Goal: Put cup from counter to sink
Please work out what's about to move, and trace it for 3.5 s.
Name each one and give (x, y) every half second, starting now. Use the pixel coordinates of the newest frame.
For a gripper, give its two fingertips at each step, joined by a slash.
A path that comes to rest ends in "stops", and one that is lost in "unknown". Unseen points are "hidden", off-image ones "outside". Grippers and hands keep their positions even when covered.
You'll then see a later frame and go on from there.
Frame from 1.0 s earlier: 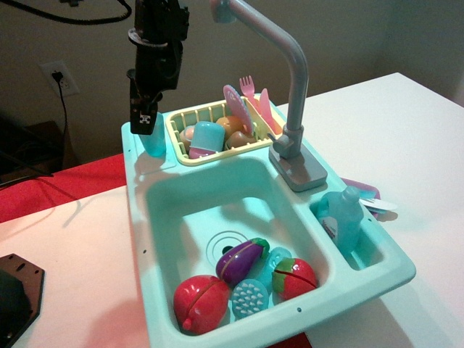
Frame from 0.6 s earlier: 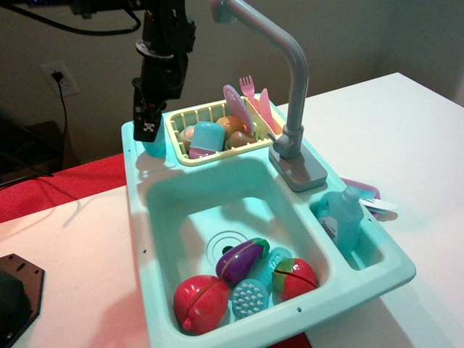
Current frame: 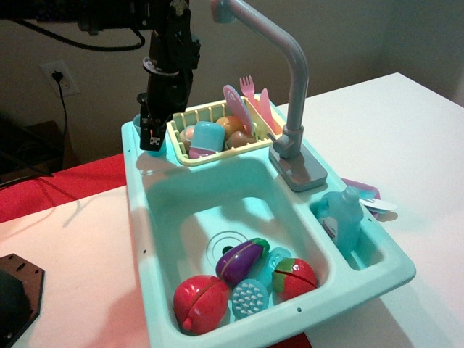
translucent blue cup: (151, 135) (147, 131) (146, 104) (188, 148) (228, 186) (242, 192) (231, 204) (225, 207)
black robot gripper: (150, 150)/(151, 133) (146, 143)/(146, 133) (146, 117)/(146, 107) (192, 169)/(188, 158) (238, 214)/(230, 201) (257, 219)/(247, 206) (251, 225)/(236, 210) (244, 220)/(228, 206)

